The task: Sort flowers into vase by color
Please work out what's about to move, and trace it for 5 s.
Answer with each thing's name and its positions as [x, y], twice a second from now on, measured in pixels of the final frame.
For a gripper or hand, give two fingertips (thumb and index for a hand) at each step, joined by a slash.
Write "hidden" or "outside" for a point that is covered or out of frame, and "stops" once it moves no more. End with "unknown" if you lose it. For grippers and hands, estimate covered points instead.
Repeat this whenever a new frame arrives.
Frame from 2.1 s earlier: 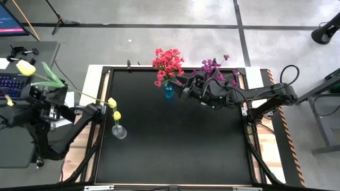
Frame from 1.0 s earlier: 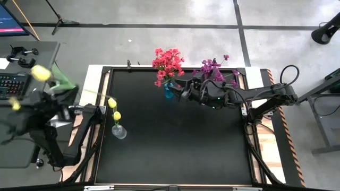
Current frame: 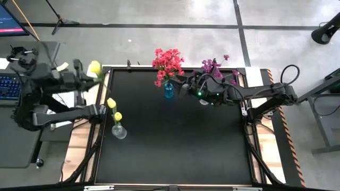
yellow tulip with leaves: [99, 77] [95, 71] [92, 64] [93, 72] [96, 91] [97, 108] [96, 115] [103, 110] [106, 111] [108, 112] [109, 113]
left gripper: [100, 80]/[100, 82] [99, 73]/[100, 75] [98, 67]/[99, 69] [99, 76]/[100, 78] [102, 95]/[102, 97] [102, 113]/[101, 116] [98, 120]/[97, 122] [105, 115]/[104, 117] [108, 115]/[108, 118] [110, 114]/[109, 116] [110, 114]/[110, 116]
right gripper: [169, 80]/[176, 75] [168, 83]/[175, 78] [167, 86]/[173, 80] [167, 88]/[173, 81] [166, 89]/[173, 82] [167, 90]/[173, 83] [167, 89]/[174, 83] [167, 88]/[174, 82] stops

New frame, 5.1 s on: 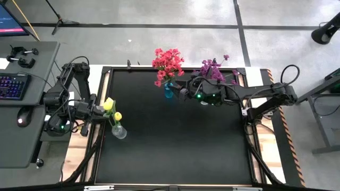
yellow tulip with leaves: [109, 113] [108, 115] [117, 126] stops
left gripper: [110, 114]/[110, 116] [110, 112]/[109, 121] [112, 112]/[106, 128] [99, 91]/[92, 108] [86, 65]/[80, 83] [88, 73]/[84, 84] [83, 103]/[82, 106] [103, 97]/[102, 100] [122, 91]/[122, 93] [133, 84]/[133, 86] [137, 77]/[137, 79]
right gripper: [167, 86]/[174, 81] [168, 85]/[175, 80] [168, 85]/[175, 80] [168, 86]/[174, 80] [167, 88]/[174, 82] [168, 88]/[175, 81] [169, 80]/[176, 73] [168, 82]/[175, 75] [167, 84]/[174, 77] stops

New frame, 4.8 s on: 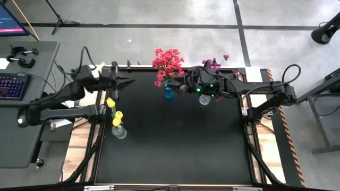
yellow tulip: [113, 112] [113, 112] [113, 112] [113, 112] [114, 112] [115, 113] [115, 114] [113, 116] [112, 115] [110, 115] [103, 115]
yellow tulip: [119, 120] [119, 120] [119, 120] [119, 120] [119, 120] [119, 120] [119, 120] [117, 121] [115, 121] [113, 121] [107, 118]
left gripper: [135, 79]/[135, 81] [139, 74]/[139, 76] [140, 87]/[140, 88] [140, 99]/[140, 100] [141, 108]/[141, 109] [141, 115]/[141, 116] [141, 118]/[141, 119] [141, 117]/[141, 118] [140, 118]/[140, 119] [139, 118]/[139, 119] [135, 108]/[135, 109]

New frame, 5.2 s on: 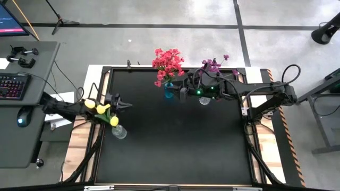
right gripper: [165, 87]/[172, 82] [166, 88]/[172, 82] [176, 94]/[181, 86] [191, 101]/[194, 96] [202, 106]/[204, 104] [205, 110]/[206, 109] [208, 111]/[208, 110] [213, 107]/[213, 105] [218, 102]/[218, 100] stops

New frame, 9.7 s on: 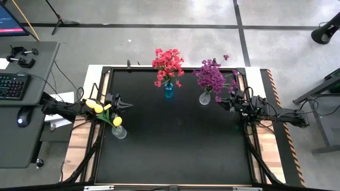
human hand: outside outside outside outside [0, 154]/[2, 146] [10, 126]/[20, 116] [13, 118]/[22, 108] stops

